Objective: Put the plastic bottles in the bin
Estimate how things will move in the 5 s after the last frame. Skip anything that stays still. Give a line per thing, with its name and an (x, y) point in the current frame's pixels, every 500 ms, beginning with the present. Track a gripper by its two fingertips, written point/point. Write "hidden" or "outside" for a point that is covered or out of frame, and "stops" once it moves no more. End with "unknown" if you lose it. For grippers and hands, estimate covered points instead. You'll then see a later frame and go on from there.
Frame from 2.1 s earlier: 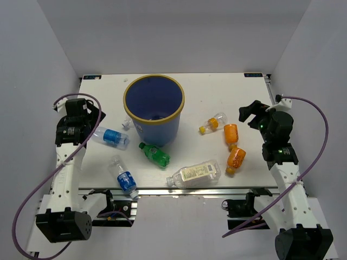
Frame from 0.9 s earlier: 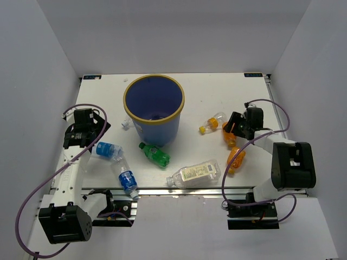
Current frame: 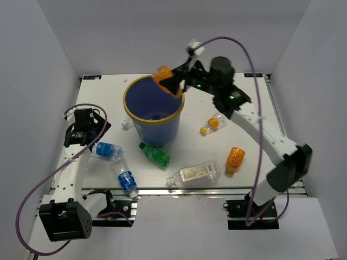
orange juice bottle: (166, 81) (158, 107) (154, 117) hidden hidden hidden hidden hidden hidden hidden hidden
small clear bottle with yellow cap: (214, 123) (214, 123) (214, 123) (214, 123) (214, 117) (196, 77) (161, 96) (152, 117) (157, 120) stops
water bottle with light blue label and blue cap: (104, 149) (104, 149) (104, 149) (104, 149) (104, 149) (104, 149) (104, 149) (104, 149) (103, 147) (101, 123) (111, 79)
robot's left gripper: (93, 140)/(106, 126) (94, 139)/(107, 125) (95, 140)/(108, 126) (95, 141)/(108, 127) (94, 141)/(107, 127) (90, 143)/(103, 129) (89, 150)/(100, 134) (87, 153)/(93, 136) (94, 154)/(100, 140) (85, 130)/(90, 118) (107, 68)/(115, 59)
robot's right gripper: (160, 81)/(169, 73) (150, 96)/(161, 84) (212, 94)/(228, 97) (217, 115)/(231, 124) (212, 116)/(221, 124) (196, 80)/(207, 81) (150, 94)/(161, 82) (177, 88)/(189, 75) (206, 109)/(219, 104) (214, 107)/(228, 104) (223, 110)/(237, 113)

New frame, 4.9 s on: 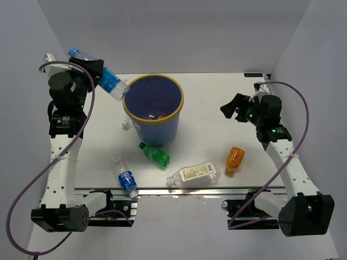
orange juice bottle: (235, 159) (235, 159) (235, 160) (233, 162) (233, 163) (234, 137) (216, 97) (160, 113) (147, 121) stops
water bottle with light blue label and blue cap: (101, 75) (142, 90) (159, 111) (160, 114) (160, 114) (160, 115) (160, 117) stops
water bottle with dark blue label and white cap: (124, 176) (124, 176) (124, 176) (124, 176) (124, 176) (124, 176) (124, 176) (124, 176) (124, 176) (127, 174) (107, 135)
robot's left gripper: (95, 71)/(102, 61) (135, 79)/(149, 71) (121, 81)/(136, 71) (108, 112)/(122, 100) (111, 119)/(125, 107) (111, 120)/(125, 107) (105, 121)/(119, 107) (99, 121)/(111, 106) (110, 163)/(123, 150) (120, 171)/(129, 164) (96, 131)/(103, 120)
robot's right gripper: (221, 108)/(235, 110) (232, 113)/(247, 119) (235, 115)/(250, 122) (230, 140)/(244, 148) (230, 151)/(245, 160) (227, 145)/(238, 151) (204, 77)/(215, 74) (147, 94)/(160, 83) (161, 99)/(175, 87) (196, 111)/(213, 106) (207, 111)/(224, 110)

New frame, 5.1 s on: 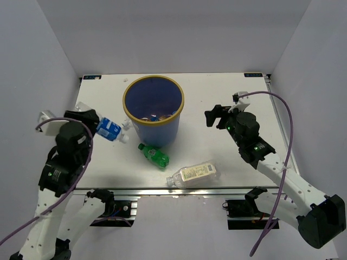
water bottle with dark blue label and white cap: (101, 123) (133, 95) (148, 100) (158, 102) (158, 102) (158, 102) (158, 102) (158, 104) (157, 109) stops
green soda bottle: (155, 155) (155, 155) (155, 155) (154, 155) (152, 155) (148, 155) (141, 150) (145, 109) (160, 118) stops
robot's left gripper: (88, 121)/(94, 109) (122, 84)/(130, 75) (125, 82)/(138, 70) (100, 110)/(112, 95) (97, 131)/(108, 115) (94, 135)/(105, 119) (91, 137)/(101, 120) (90, 138)/(101, 121) (91, 139)/(102, 122) (91, 142)/(103, 126) (88, 145)/(100, 128)
robot's right gripper: (206, 111)/(223, 110) (193, 141)/(206, 136) (176, 165)/(184, 151) (160, 168)/(167, 152) (157, 170)/(163, 155) (156, 167)/(161, 156) (150, 165)/(153, 150) (148, 112)/(160, 99) (160, 139)/(162, 117) (172, 198)/(165, 178) (174, 196)/(169, 178)

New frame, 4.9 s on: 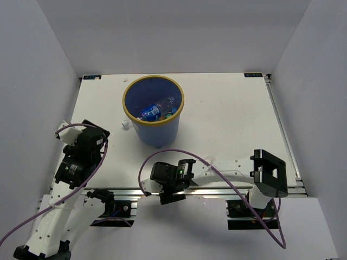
large clear bottle with cream label: (195, 173) (194, 172) (195, 162) (212, 118) (175, 76) (156, 109) stops
robot's left gripper: (88, 144)/(100, 128) (87, 146)/(100, 130) (87, 146)/(100, 130) (92, 143)/(106, 128) (100, 143)/(114, 129) (106, 145)/(119, 132) (92, 127)/(104, 113) (110, 132)/(117, 117) (121, 134)/(119, 118) (127, 135)/(124, 120) (130, 128)/(126, 114)
robot's right gripper: (176, 196)/(171, 178) (173, 192)/(169, 175) (176, 165)/(177, 156) (200, 93)/(211, 88) (157, 64)/(166, 53) (145, 98)/(154, 77) (162, 93)/(174, 73) (182, 98)/(198, 82) (190, 99)/(208, 86) (192, 99)/(211, 86) (193, 98)/(212, 86)

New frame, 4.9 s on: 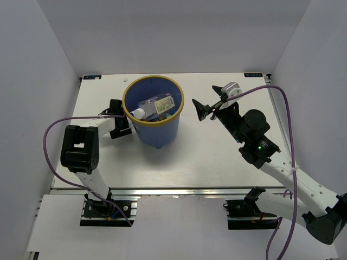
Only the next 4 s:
clear unlabelled bottle with white cap: (138, 115) hidden (136, 106) (119, 89) (117, 80) (139, 81) (153, 90) (152, 91) (151, 92)
robot's left gripper: (129, 129)/(125, 115) (132, 123)/(129, 115) (127, 122)/(125, 116) (99, 105)/(97, 98) (86, 84)/(85, 76) (116, 80)/(118, 74) (127, 86)/(130, 81) (112, 82)/(123, 69) (91, 117)/(103, 101)
robot's right gripper: (193, 98)/(212, 86) (194, 98)/(213, 86) (194, 99)/(213, 86) (193, 100)/(211, 87) (195, 102)/(213, 88) (194, 104)/(212, 89) (193, 104)/(211, 89) (191, 105)/(208, 91) (200, 111)/(219, 101)

